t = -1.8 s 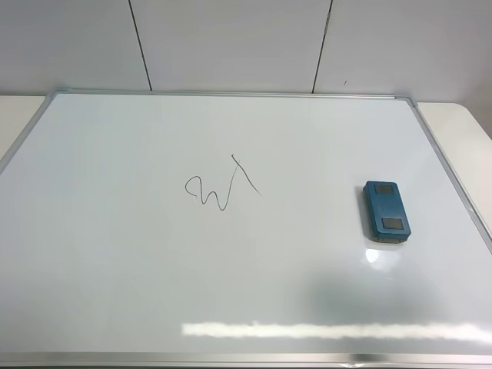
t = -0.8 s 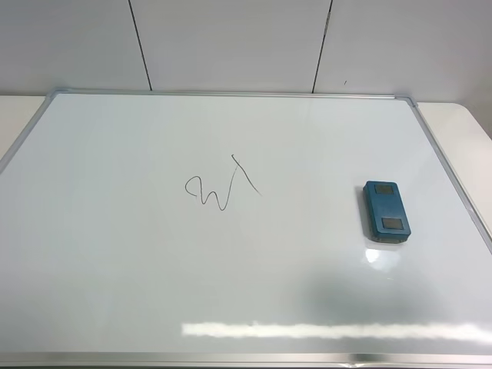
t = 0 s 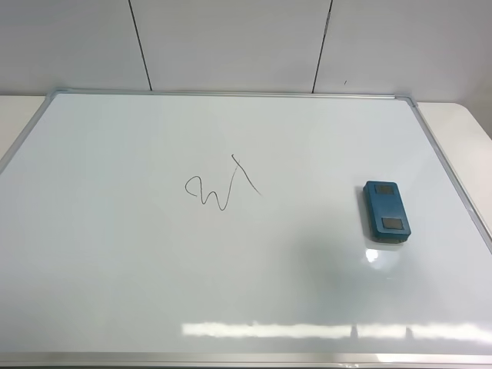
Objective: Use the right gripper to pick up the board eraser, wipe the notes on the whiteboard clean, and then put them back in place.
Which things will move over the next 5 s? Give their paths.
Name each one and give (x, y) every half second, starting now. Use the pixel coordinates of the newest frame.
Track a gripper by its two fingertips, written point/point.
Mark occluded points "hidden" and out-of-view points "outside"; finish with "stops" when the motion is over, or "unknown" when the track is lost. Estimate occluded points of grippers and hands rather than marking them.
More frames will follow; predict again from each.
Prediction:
blue board eraser: (387, 211) (387, 211) (387, 211) (387, 211) (387, 211) (387, 211) (387, 212) (382, 205) (356, 171) (314, 151) (270, 157)
black robot gripper: outside (481, 202)/(490, 218) (444, 200)/(490, 215) (401, 206)/(472, 221) (366, 196)/(433, 204) (356, 208)/(418, 212) (362, 213)/(411, 215) (363, 211)/(401, 210) (338, 180)/(374, 171) (300, 161)/(331, 145) (258, 169)/(285, 151)

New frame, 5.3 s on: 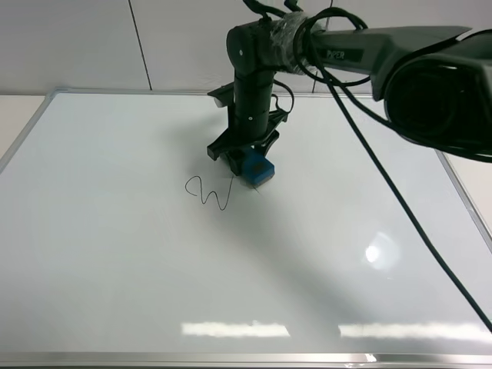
blue board eraser: (248, 162) (244, 164) (196, 197) (182, 213) (212, 198) (294, 199) (324, 196) (346, 160) (366, 134) (383, 167) (401, 200)
black robot gripper: (237, 175)/(261, 155) (234, 176)/(258, 157) (188, 213)/(212, 188) (172, 229)/(198, 205) (199, 211)/(230, 195) (279, 209)/(312, 196) (308, 206)/(342, 195) (327, 167)/(364, 162) (346, 140)/(385, 139) (363, 172)/(402, 171) (380, 205)/(420, 204)

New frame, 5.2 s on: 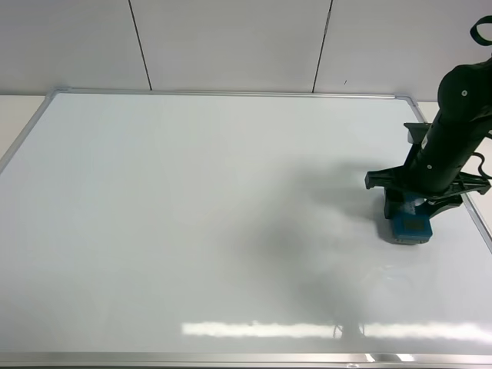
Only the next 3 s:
black robot gripper: (387, 218)/(427, 217) (386, 216)/(425, 215) (388, 185)/(444, 190) (412, 142)/(476, 153) outside outside outside

